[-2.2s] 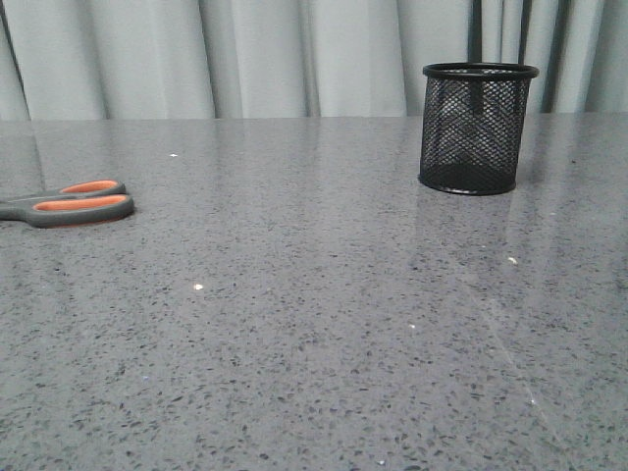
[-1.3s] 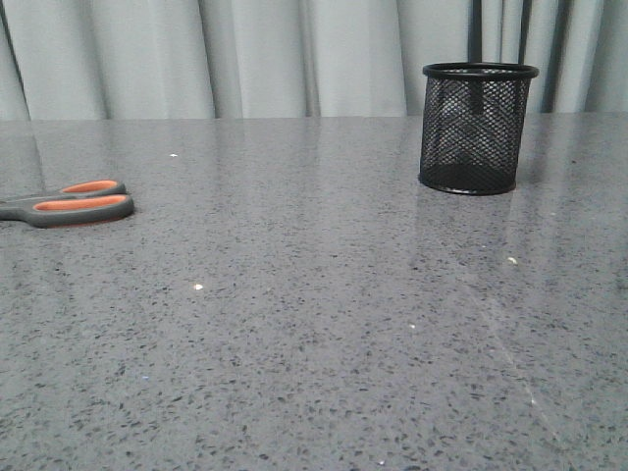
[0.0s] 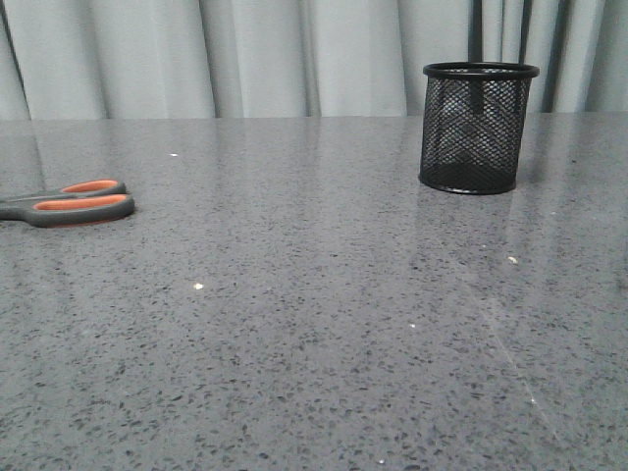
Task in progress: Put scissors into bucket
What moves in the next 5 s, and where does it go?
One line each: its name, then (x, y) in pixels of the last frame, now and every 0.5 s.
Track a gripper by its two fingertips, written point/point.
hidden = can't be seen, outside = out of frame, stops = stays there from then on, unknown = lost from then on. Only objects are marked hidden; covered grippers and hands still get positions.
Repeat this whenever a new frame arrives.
grey and orange scissors: (65, 204) (65, 204) (65, 204) (65, 204) (65, 204) (65, 204) (70, 206) (78, 186) (83, 98) (83, 14) hidden
robot's left gripper: outside outside outside outside (15, 186)/outside (14, 193)/outside (22, 200)/outside (16, 204)/outside (47, 96)/(39, 108) outside outside

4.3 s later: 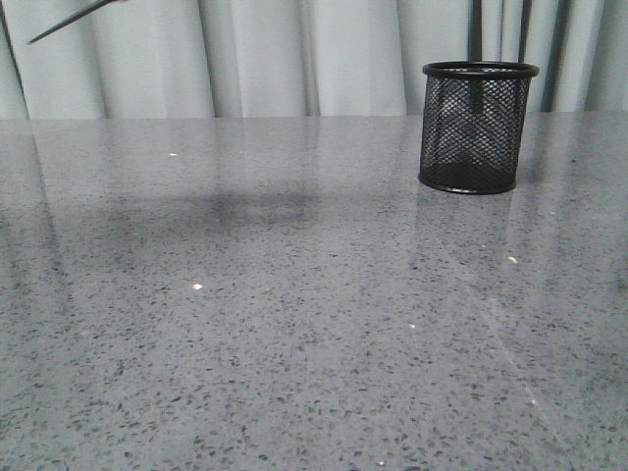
grey and orange scissors: (83, 14) hidden hidden hidden hidden hidden hidden hidden hidden (501, 43) (526, 65)
black mesh bucket: (474, 128) (474, 128) (474, 128) (474, 128) (474, 128) (477, 129) (485, 132) (492, 136) stops

